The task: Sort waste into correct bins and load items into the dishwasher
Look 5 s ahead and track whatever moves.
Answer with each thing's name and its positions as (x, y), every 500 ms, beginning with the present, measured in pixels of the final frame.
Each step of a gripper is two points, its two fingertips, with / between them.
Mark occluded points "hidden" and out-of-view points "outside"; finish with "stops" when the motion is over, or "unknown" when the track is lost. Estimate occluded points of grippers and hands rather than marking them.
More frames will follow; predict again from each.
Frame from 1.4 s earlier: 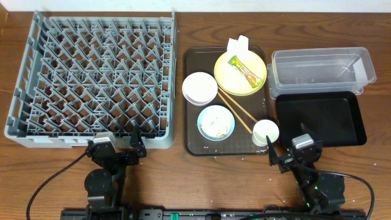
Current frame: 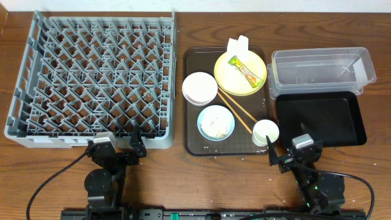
white paper napkin: (236, 60) (236, 60) (236, 60) (236, 60) (236, 60) (236, 60) (236, 60) (236, 60) (236, 60) (237, 60) (248, 55)
robot's left gripper: (106, 131)/(136, 126) (106, 131)/(136, 126) (106, 131)/(136, 126) (107, 131)/(137, 127) (110, 128)/(140, 126) (110, 128)/(140, 126) (110, 128)/(140, 126) (113, 135)/(142, 132) stops
robot's right gripper: (268, 136)/(300, 125) (268, 136)/(300, 125) (268, 135)/(300, 124) (269, 133)/(302, 122) (270, 129)/(306, 116) (265, 97)/(299, 79) (245, 48)/(274, 35) (226, 50)/(251, 47) (223, 63)/(247, 63) (229, 68)/(249, 69) (236, 72)/(236, 72)

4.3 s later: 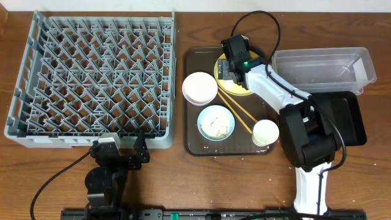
green and orange snack wrapper: hidden (241, 81) (265, 66) (292, 63) (299, 75) (301, 79) hidden (302, 80) stops
white paper napkin: (236, 60) (238, 60) (263, 48) (295, 52) (305, 70) (310, 74) stops
light blue bowl: (216, 123) (216, 123) (216, 123) (216, 123) (216, 123) (216, 123) (216, 123) (216, 123) (216, 123) (216, 121) (234, 109)
rice and food scraps: (216, 125) (216, 125) (216, 125) (216, 125) (216, 125) (216, 125) (216, 125) (216, 125) (216, 125) (216, 123) (234, 112)
robot's right gripper: (226, 67)/(249, 67) (233, 72)/(239, 72) (243, 60)/(243, 60) (312, 45)/(312, 45) (318, 61)/(321, 72) (300, 39)/(321, 58) (230, 83)/(254, 83) (192, 122)/(208, 115) (198, 131)/(203, 128) (204, 130)/(204, 130) (207, 121)/(207, 121)

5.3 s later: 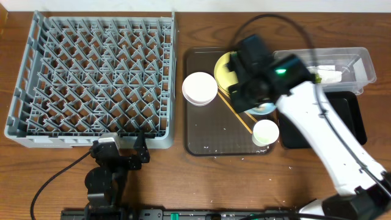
light blue bowl: (260, 95) (275, 102) (291, 110) (307, 112) (311, 113) (312, 117) (318, 120) (313, 119) (311, 95) (286, 78) (243, 80)
rice and food scraps: (260, 98) hidden hidden (313, 130) (314, 130) (315, 129) stops
robot's right gripper: (240, 100)/(240, 100) (281, 115)/(281, 115) (291, 109)/(291, 109) (311, 108)/(311, 108) (311, 112)/(311, 112) (313, 112)/(313, 112) (325, 114)/(325, 114) (321, 113)/(321, 113) (320, 98)/(320, 98) (282, 78)/(282, 78) (240, 81)/(240, 81)

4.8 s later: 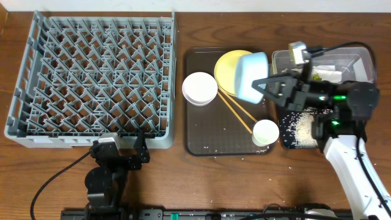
light blue bowl: (251, 78) (230, 83) (224, 85) (221, 92) (217, 107) (214, 126) (211, 128) stops
robot's right gripper: (252, 83)/(252, 83) (229, 82)/(229, 82) (216, 81)/(216, 81) (212, 100)/(212, 100) (204, 120)/(204, 120) (201, 135)/(204, 133) (195, 134)/(211, 126) (246, 115)/(265, 114) (260, 124)/(277, 125) (267, 128)/(280, 129) (273, 135)/(273, 135)

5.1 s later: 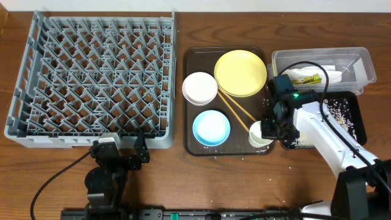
white cup: (261, 134) (252, 106) (240, 95) (224, 91) (203, 100) (183, 109) (179, 119) (179, 122) (177, 119) (164, 108) (147, 95)
robot's left gripper: (113, 135)/(142, 132) (120, 136)/(147, 133) (136, 125)/(158, 123) (167, 127)/(171, 107) (179, 121)/(178, 108) (180, 124)/(179, 111) (181, 126)/(179, 113) (181, 126)/(180, 117) (181, 123)/(180, 115) (163, 111)/(161, 103) (144, 97)/(141, 87)
robot's right gripper: (272, 135)/(272, 135) (265, 106)/(265, 106) (249, 92)/(249, 92) (237, 85)/(237, 85) (210, 87)/(210, 87) (187, 105)/(187, 105) (182, 116)/(182, 116) (182, 118)/(182, 117) (183, 112)/(185, 107) (220, 79)/(223, 76) (221, 81)/(229, 79)

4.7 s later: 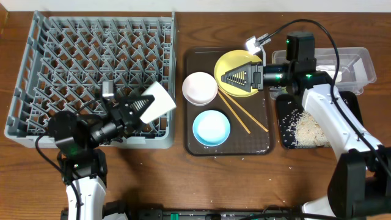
white cup: (155, 103) (142, 90) (136, 98) (134, 108) (146, 122) (149, 124) (152, 125) (151, 125) (151, 124) (151, 124) hidden
robot's left gripper: (154, 105)/(151, 96) (140, 95)/(137, 84) (127, 97)/(129, 81) (126, 122)/(138, 107) (134, 129)/(151, 118) (134, 129)/(152, 118) (142, 132)/(159, 124) (138, 133)/(160, 123) (136, 120)/(160, 108) (136, 110)/(164, 100) (154, 122)/(184, 118)
robot's right gripper: (222, 78)/(226, 75) (217, 85)/(228, 82) (218, 87)/(232, 84) (228, 98)/(250, 99) (247, 88)/(275, 87) (248, 89)/(277, 87) (248, 89)/(277, 87) (248, 89)/(277, 87) (241, 92)/(270, 88) (240, 89)/(269, 85) (240, 87)/(269, 83)

